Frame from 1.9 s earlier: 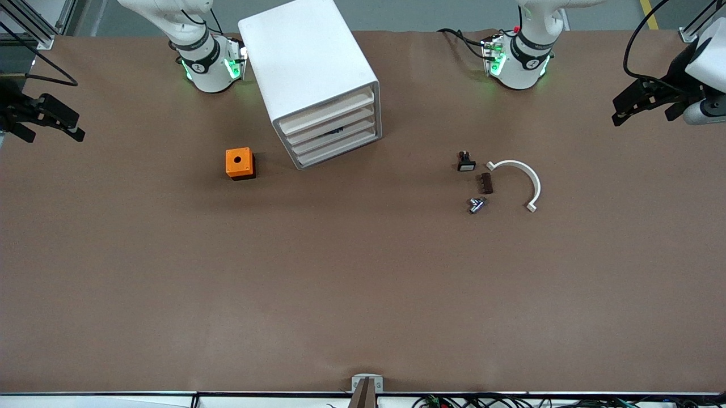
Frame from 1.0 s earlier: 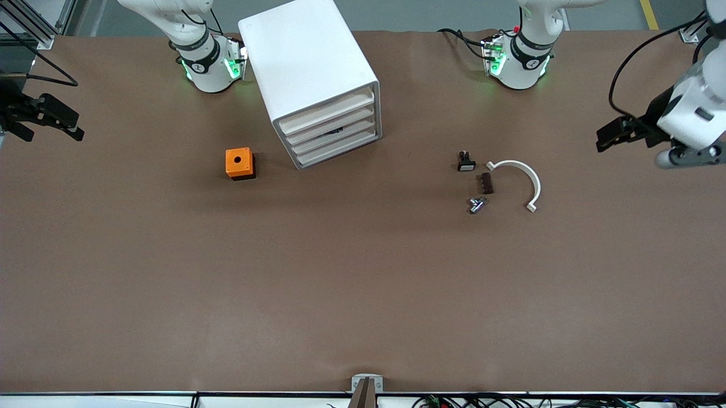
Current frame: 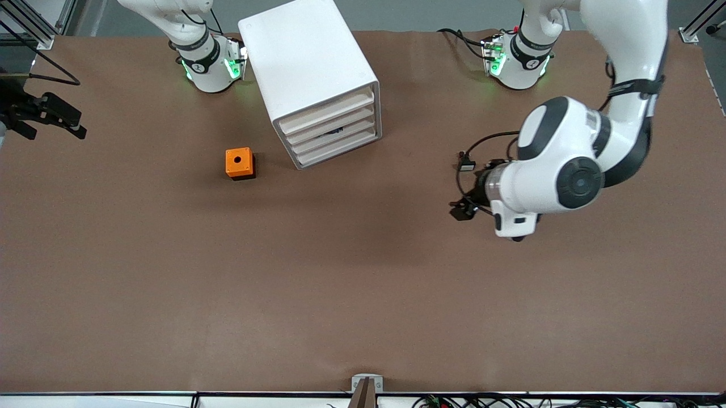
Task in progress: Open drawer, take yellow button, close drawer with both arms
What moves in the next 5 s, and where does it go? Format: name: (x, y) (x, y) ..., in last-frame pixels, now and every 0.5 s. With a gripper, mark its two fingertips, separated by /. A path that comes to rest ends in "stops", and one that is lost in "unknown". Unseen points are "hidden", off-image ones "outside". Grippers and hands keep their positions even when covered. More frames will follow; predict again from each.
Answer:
white drawer: (312, 74) (312, 74) (312, 74) (312, 74) (312, 74) (312, 74) (329, 105) (341, 136) stops
robot's left gripper: (454, 204)/(477, 175) (415, 192)/(426, 157) (387, 168)/(384, 136) (357, 138)/(352, 121) (344, 120)/(338, 105) (338, 106)/(337, 103) (351, 127)/(350, 124) (372, 160)/(371, 157) (389, 187)/(384, 169) (448, 231)/(443, 203) (496, 247)/(496, 212)
robot's right gripper: (37, 135)/(83, 135) (37, 135)/(83, 135) (39, 136)/(85, 135) (39, 136)/(85, 135) (39, 136)/(85, 135) (39, 135)/(85, 135) (37, 135)/(83, 135) (45, 142)/(89, 142) (67, 182)/(106, 182) (108, 175)/(144, 187) (224, 133)/(254, 157)

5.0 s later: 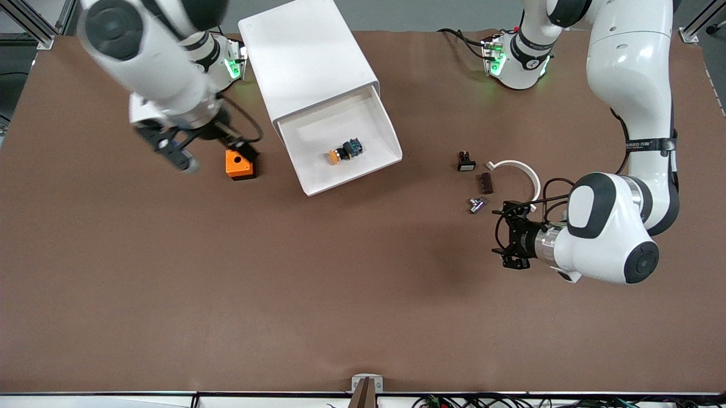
white drawer: (339, 139) (339, 139) (339, 139) (339, 139) (339, 139) (339, 139) (339, 139) (339, 139) (338, 137) (332, 120) (319, 90)
yellow push button with dark body: (346, 151) (346, 151) (346, 151) (346, 151) (346, 151) (345, 153) (285, 174) (179, 213) (104, 248) (105, 255) (114, 252)
robot's left gripper: (496, 247)/(496, 212) (517, 248)/(523, 211) (526, 244)/(542, 209) (527, 237)/(553, 209) (519, 232)/(548, 207) (513, 228)/(543, 205) (499, 222)/(531, 202) (431, 220)/(464, 209) (368, 206)/(398, 194) (338, 172)/(367, 159) (320, 139)/(348, 127)
robot's right gripper: (223, 133)/(253, 157) (303, 113)/(327, 139) (340, 122)/(359, 149) (345, 128)/(363, 155) (342, 133)/(360, 159) (346, 145)/(354, 156) (318, 153)/(328, 165) (171, 202)/(186, 209) (102, 238)/(118, 242) (101, 245)/(115, 247) (111, 244)/(125, 245)

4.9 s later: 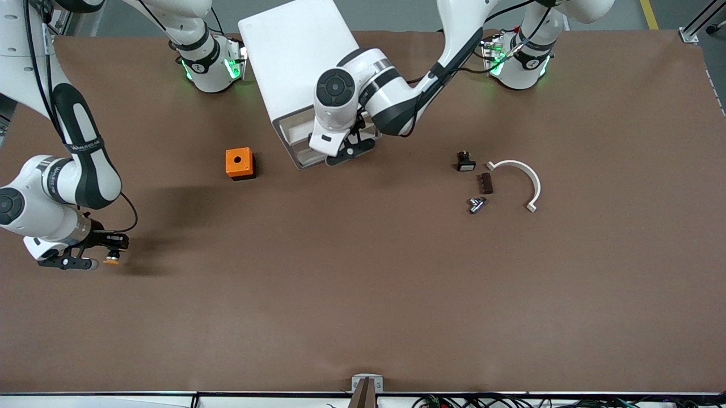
white drawer: (320, 93) (313, 75) stops
robot's left gripper: (322, 144)/(350, 131) (318, 134)/(346, 120) (363, 193)/(390, 174) (465, 246)/(496, 227) (560, 227)/(601, 213) (615, 167)/(665, 161) (609, 125)/(658, 122) (608, 122)/(656, 119) (606, 115)/(653, 112) (617, 118)/(665, 114) (618, 123)/(666, 119)
robot's right gripper: (110, 244)/(123, 245) (115, 247)/(128, 247) (105, 247)/(136, 247) (88, 232)/(123, 234) (62, 197)/(106, 198) (42, 189)/(89, 190) (27, 189)/(76, 190) (42, 171)/(89, 170) (47, 159)/(94, 159) (37, 142)/(80, 144) (39, 142)/(86, 141)

